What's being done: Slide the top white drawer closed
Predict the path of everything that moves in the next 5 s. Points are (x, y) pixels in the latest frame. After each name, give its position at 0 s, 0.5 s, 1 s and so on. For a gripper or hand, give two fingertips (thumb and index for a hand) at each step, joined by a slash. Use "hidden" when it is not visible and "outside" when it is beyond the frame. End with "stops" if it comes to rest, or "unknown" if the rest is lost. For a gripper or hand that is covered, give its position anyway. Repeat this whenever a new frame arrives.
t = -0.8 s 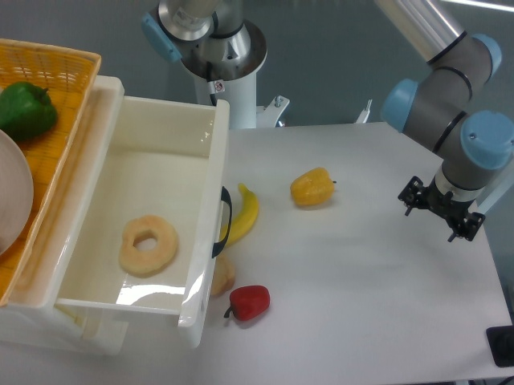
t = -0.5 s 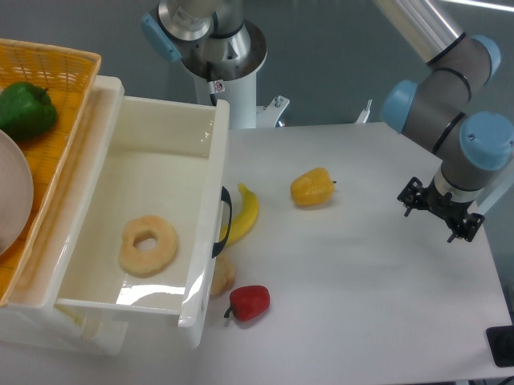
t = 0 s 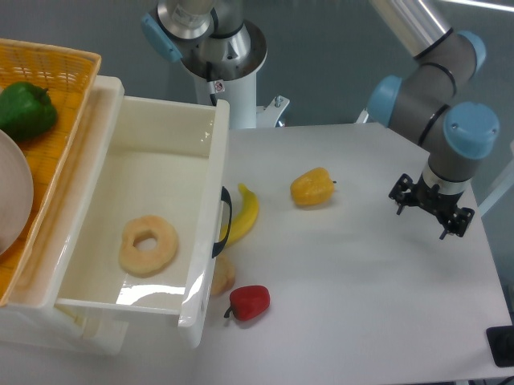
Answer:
white drawer with black handle: (142, 213) (142, 213) (142, 213) (142, 213) (142, 213) (142, 213) (142, 213) (138, 212) (129, 211) (116, 209) (99, 207)
tan ring donut: (149, 245) (149, 245) (149, 245) (149, 245) (149, 245) (149, 245) (149, 245) (144, 244) (136, 242) (122, 240) (104, 237)
gripper: (442, 235)/(403, 212) (424, 236)/(383, 218) (384, 244)/(357, 241) (325, 265)/(319, 265) (292, 246)/(291, 246) (265, 244)/(264, 244) (244, 242)/(243, 241) (228, 229)/(227, 228) (219, 226)/(218, 226) (203, 223)/(202, 222) (184, 217)/(183, 216)

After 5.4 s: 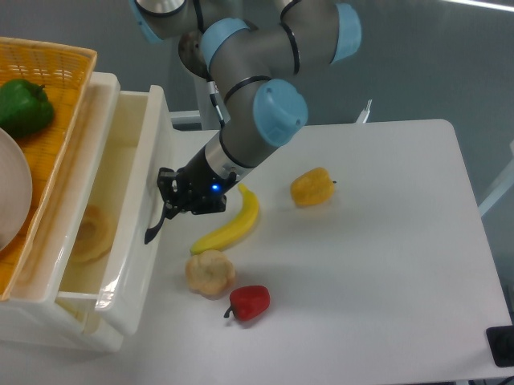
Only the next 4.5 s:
white drawer with black handle: (83, 205) (67, 203) (57, 202) (53, 202) (49, 201) (48, 201) (48, 201) (48, 201) (48, 201) (76, 208)
tan ring donut: (86, 234) hidden hidden hidden hidden hidden hidden hidden hidden (74, 237)
human hand: outside outside outside outside outside outside outside (156, 282)/(138, 272) (156, 246)/(133, 229) (191, 249)/(164, 229)
gripper: (169, 214)/(168, 214) (152, 214)/(151, 214) (133, 212)/(132, 212) (127, 218)/(126, 218) (175, 227)/(172, 226) (247, 243)/(240, 240) (319, 235)/(310, 233) (372, 223)/(359, 219) (400, 230)/(380, 226) (441, 233)/(398, 223)

